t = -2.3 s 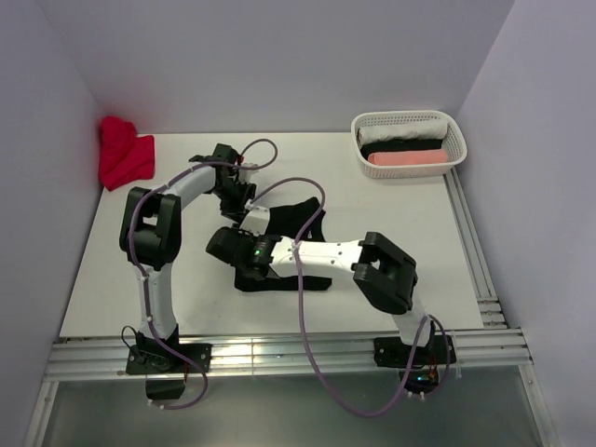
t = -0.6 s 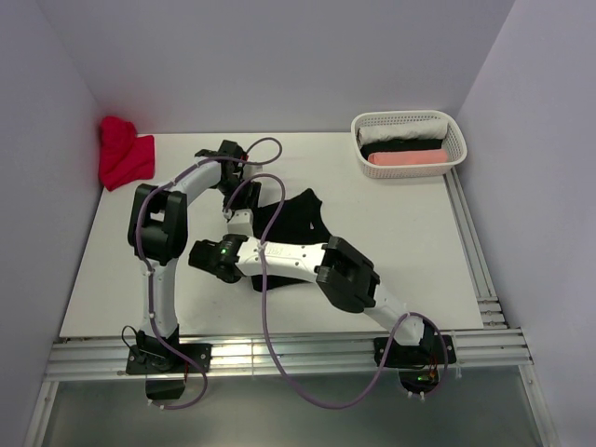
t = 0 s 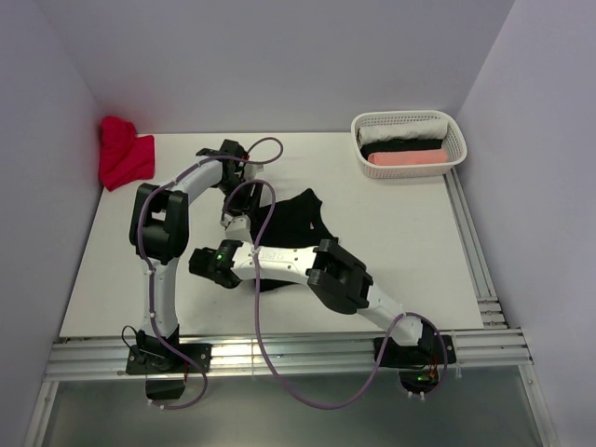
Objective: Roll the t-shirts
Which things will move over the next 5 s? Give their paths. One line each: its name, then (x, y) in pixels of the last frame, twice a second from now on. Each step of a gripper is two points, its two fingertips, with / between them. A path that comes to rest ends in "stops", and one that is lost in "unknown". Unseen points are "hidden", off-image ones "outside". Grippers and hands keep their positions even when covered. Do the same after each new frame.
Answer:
black t-shirt: (292, 241) (289, 241) (279, 242) (277, 243) (279, 242) stops
robot's left gripper: (243, 221)/(258, 222) (240, 197)/(257, 199) (227, 206)/(243, 207) (239, 219)/(253, 219) (249, 221)/(262, 222) (250, 221)/(264, 222) (250, 221)/(265, 222) (250, 220)/(266, 221) (250, 219)/(266, 221) (247, 208)/(265, 211) (247, 212)/(263, 211)
robot's right gripper: (256, 265)/(266, 262) (256, 264)/(263, 263) (247, 258)/(251, 260) (252, 258)/(255, 263) (259, 248)/(269, 258) (237, 235)/(254, 239) (246, 250)/(263, 251) (255, 253)/(271, 254) (262, 254)/(265, 254) (264, 250)/(267, 252) (266, 248)/(267, 250)

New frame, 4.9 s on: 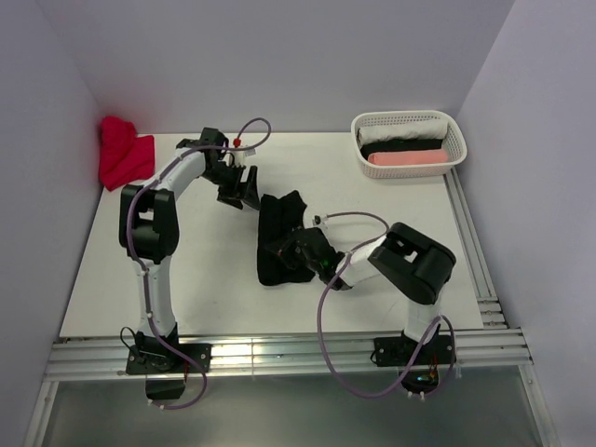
black t-shirt: (283, 239) (282, 240) (281, 240) (281, 240) (282, 240) (284, 241) (287, 242) (269, 246) (260, 244) (260, 241) (264, 237)
robot's left gripper: (244, 208)/(261, 208) (256, 219)/(270, 218) (261, 220)/(275, 221) (261, 215)/(276, 219) (261, 215)/(276, 219) (261, 215)/(277, 220) (263, 214)/(282, 220) (245, 208)/(260, 210) (228, 226)/(245, 229) (234, 223)/(252, 226) (240, 213)/(258, 221)
robot's right gripper: (266, 247)/(267, 249) (269, 249)/(269, 251) (269, 244)/(269, 246) (270, 228)/(280, 237) (248, 237)/(265, 241) (263, 249)/(278, 251) (272, 254)/(280, 256) (259, 258)/(266, 260) (247, 258)/(252, 261) (255, 255)/(259, 259) (259, 246)/(274, 252)

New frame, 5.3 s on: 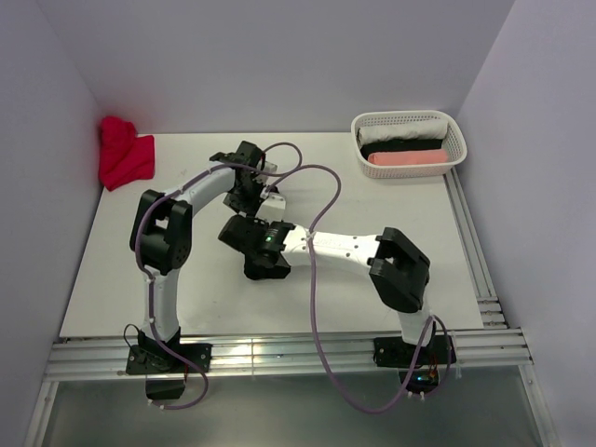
black t-shirt: (266, 235) (267, 234) (267, 234) (263, 234) (255, 236) stops
robot's left gripper: (241, 213)/(258, 221) (241, 213)/(258, 221) (242, 212)/(262, 222) (236, 210)/(253, 209) (246, 215)/(257, 212) (247, 214)/(253, 214) (247, 214)/(255, 215) stops
robot's right gripper: (251, 239)/(265, 242) (255, 249)/(266, 250) (263, 254)/(267, 255) (254, 253)/(256, 255) (247, 257)/(249, 258) (246, 251)/(261, 255) (241, 250)/(257, 251) (243, 251)/(260, 252) (233, 254)/(252, 254) (232, 256)/(252, 256) (244, 258)/(248, 259)

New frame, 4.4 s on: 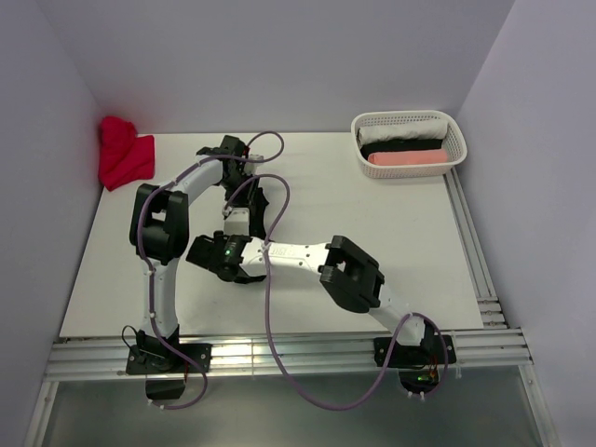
black t-shirt: (250, 237) (251, 237) (252, 236) (253, 236) (255, 235) (257, 234) (257, 234) (257, 233) (256, 233) (260, 229) (272, 219)
robot's left gripper: (248, 214)/(255, 215) (248, 214)/(256, 215) (240, 205)/(256, 205) (243, 221)/(254, 219) (249, 229)/(260, 227) (250, 229)/(261, 227) (250, 229)/(261, 226) (250, 229)/(261, 226) (250, 229)/(261, 226) (244, 220)/(260, 218) (214, 175)/(231, 174)
robot's right gripper: (231, 255)/(251, 255) (242, 259)/(247, 259) (248, 257)/(252, 258) (250, 257)/(252, 258) (250, 256)/(253, 259) (260, 248)/(275, 257) (264, 236)/(279, 248) (257, 232)/(270, 245) (261, 238)/(262, 240) (262, 238)/(262, 239) (272, 233)/(273, 234)

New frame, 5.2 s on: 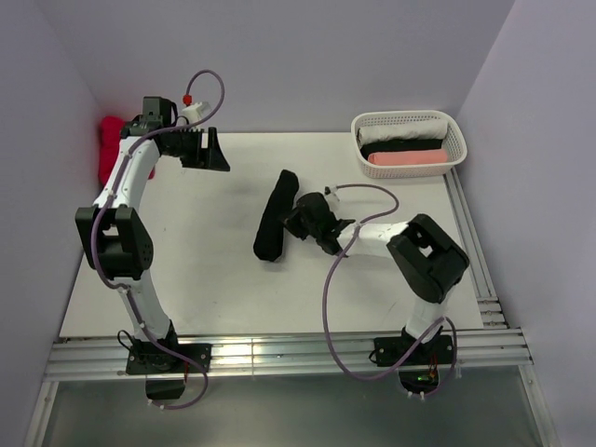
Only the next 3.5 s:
black t-shirt: (277, 215) (340, 168) (395, 135) (407, 127) (405, 126) (402, 125) stops
robot's left gripper: (213, 168)/(229, 169) (215, 177)/(231, 178) (218, 180)/(233, 180) (222, 179)/(236, 179) stops
robot's right gripper: (280, 218)/(282, 219) (330, 168)/(331, 170) (400, 142)/(400, 144) (406, 124)/(406, 126) (397, 124)/(397, 126) (399, 126)/(397, 138) (404, 119)/(403, 134) (400, 110)/(399, 119)

